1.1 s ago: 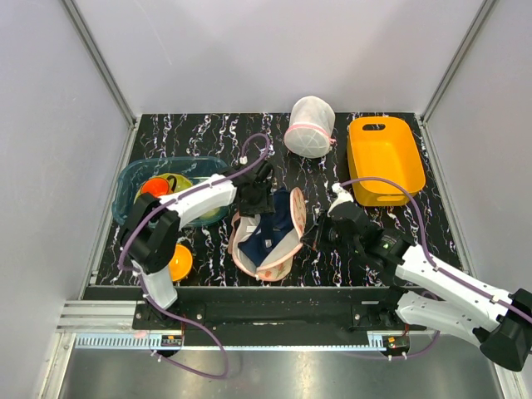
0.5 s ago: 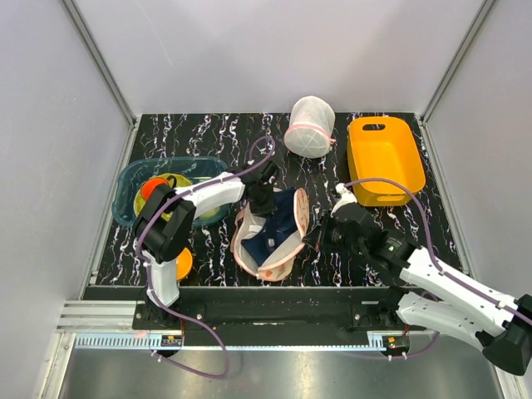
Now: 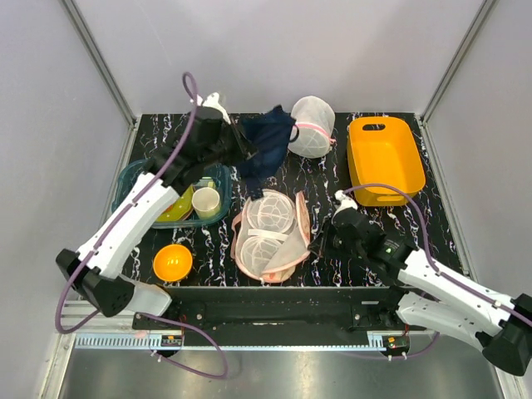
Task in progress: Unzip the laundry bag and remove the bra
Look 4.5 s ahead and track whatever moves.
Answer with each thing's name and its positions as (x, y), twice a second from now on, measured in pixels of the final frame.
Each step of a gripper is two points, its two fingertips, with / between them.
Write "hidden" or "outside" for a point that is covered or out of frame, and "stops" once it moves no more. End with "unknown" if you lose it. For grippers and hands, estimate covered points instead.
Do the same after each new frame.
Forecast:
navy blue bra: (264, 145) (276, 162) (288, 177) (303, 181) (354, 149) (417, 71) (399, 125) (377, 163) stops
robot's left gripper: (256, 150)/(257, 150) (270, 142)/(270, 142) (283, 170)/(283, 170) (292, 176)/(293, 176) (259, 178)/(282, 177) (242, 194)/(266, 194) (240, 200)/(265, 200) (241, 207)/(266, 205) (237, 197)/(263, 194) (224, 198)/(250, 193)
robot's right gripper: (310, 247)/(310, 247) (295, 230)/(317, 227) (295, 180)/(318, 181) (306, 171)/(306, 171) (364, 119)/(364, 119) (443, 37)/(443, 37) (417, 90)/(423, 97) (409, 104)/(428, 123) (342, 155)/(367, 165) (345, 206)/(372, 214)

